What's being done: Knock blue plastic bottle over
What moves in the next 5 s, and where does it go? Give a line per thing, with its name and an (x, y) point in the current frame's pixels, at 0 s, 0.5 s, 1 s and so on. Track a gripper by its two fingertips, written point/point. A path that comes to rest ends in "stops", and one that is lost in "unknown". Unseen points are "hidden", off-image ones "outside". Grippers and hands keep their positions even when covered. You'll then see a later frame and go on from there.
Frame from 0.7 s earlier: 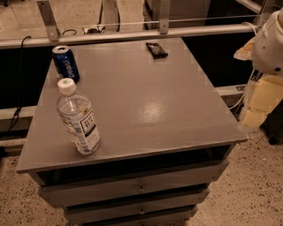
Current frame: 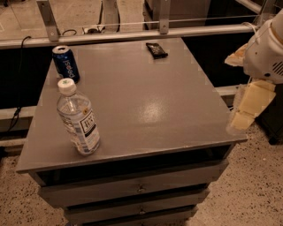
clear plastic bottle with blue label: (80, 120) (80, 120) (80, 120) (80, 120) (80, 120) (80, 120) (83, 117) (89, 114) (113, 102) (138, 92) (148, 96)
robot gripper with yellow fingers: (231, 132)/(226, 61) (178, 132)/(180, 70) (137, 133)/(144, 76) (106, 136)/(116, 81) (86, 141)/(100, 86) (66, 145)/(83, 91) (63, 137)/(79, 94) (69, 123)/(81, 94) (96, 109)/(104, 85) (124, 102)/(128, 78) (133, 107)/(133, 86)

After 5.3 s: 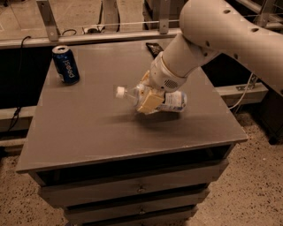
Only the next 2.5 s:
clear plastic bottle with blue label: (154, 99) (148, 103) (147, 104) (149, 106) stops
robot gripper with yellow fingers: (139, 110)/(136, 90) (134, 119)/(131, 94) (139, 122)/(134, 81) (150, 121)/(145, 67) (178, 109)/(174, 57) (199, 99)/(196, 49)

